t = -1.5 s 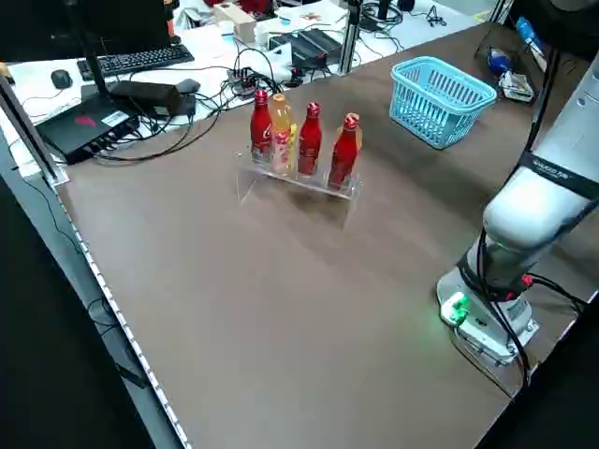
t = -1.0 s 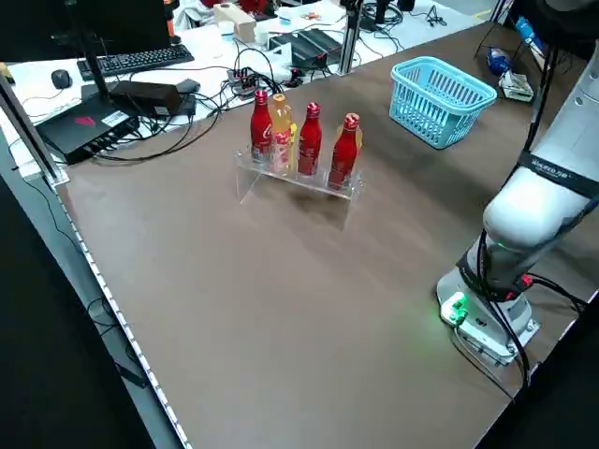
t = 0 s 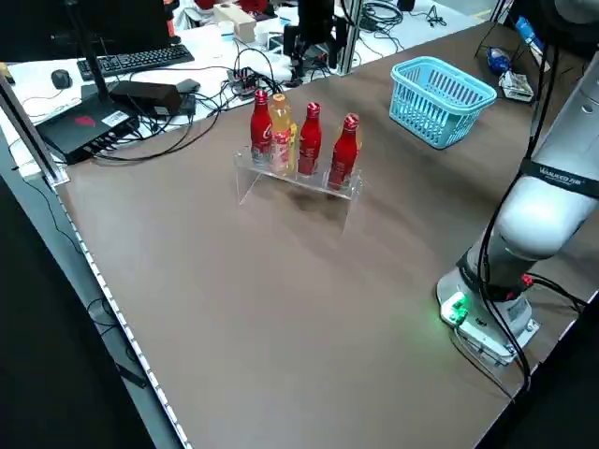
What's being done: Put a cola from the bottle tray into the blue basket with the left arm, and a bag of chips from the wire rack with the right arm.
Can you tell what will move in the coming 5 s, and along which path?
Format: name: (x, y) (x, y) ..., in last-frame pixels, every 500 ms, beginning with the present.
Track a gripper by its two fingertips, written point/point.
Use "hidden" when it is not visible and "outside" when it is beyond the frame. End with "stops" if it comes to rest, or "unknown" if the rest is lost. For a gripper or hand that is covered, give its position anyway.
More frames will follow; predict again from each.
red cola bottle: (310, 141) (310, 141) (310, 141) (310, 141) (310, 141) (310, 141) (310, 142) (311, 140) (311, 124) (319, 102) (359, 53)
black robot gripper: (297, 72)/(332, 67) (298, 91)/(334, 87) (299, 110)/(336, 106) (300, 113)/(332, 109) (301, 115)/(329, 113) (302, 118)/(326, 116) (304, 119)/(326, 118) (306, 116)/(326, 115) (307, 100)/(325, 99) (316, 75)/(333, 75) (361, 21)/(376, 22)

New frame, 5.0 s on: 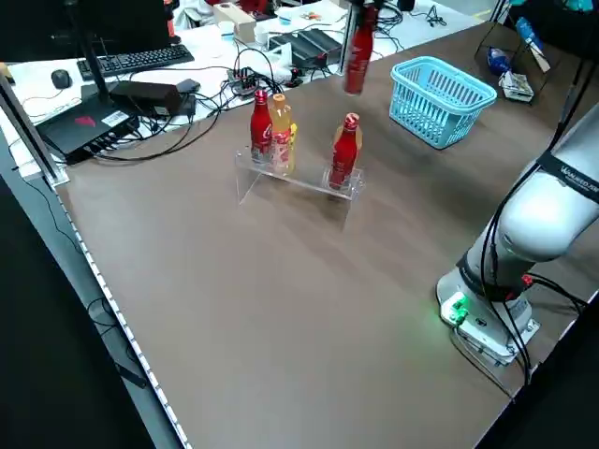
red cola bottle: (359, 53) (393, 59) (424, 64) (438, 66) (452, 68) (452, 84) (452, 100) (452, 114) (455, 116) stops
black robot gripper: (361, 21)/(376, 22) (395, 28)/(407, 30) (426, 34)/(436, 38) (441, 37)/(447, 41) (456, 39)/(459, 45) (455, 56)/(458, 62) (454, 73)/(457, 80) (453, 84)/(455, 92) (446, 73)/(448, 84) (440, 63)/(441, 77) (419, 50)/(426, 58)

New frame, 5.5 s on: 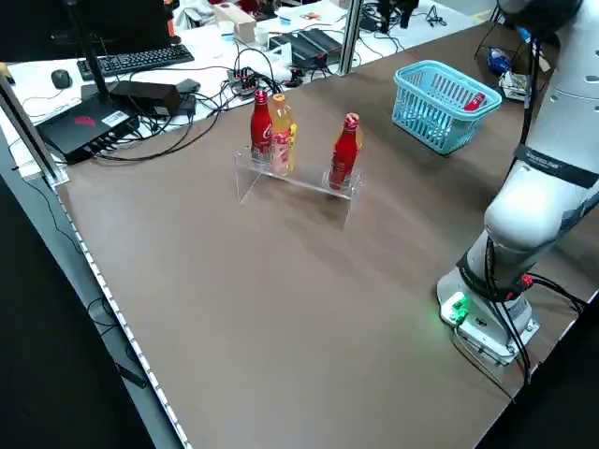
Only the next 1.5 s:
black robot gripper: (384, 33)/(403, 28) (364, 20)/(389, 24) (358, 18)/(386, 17) (353, 16)/(384, 11)

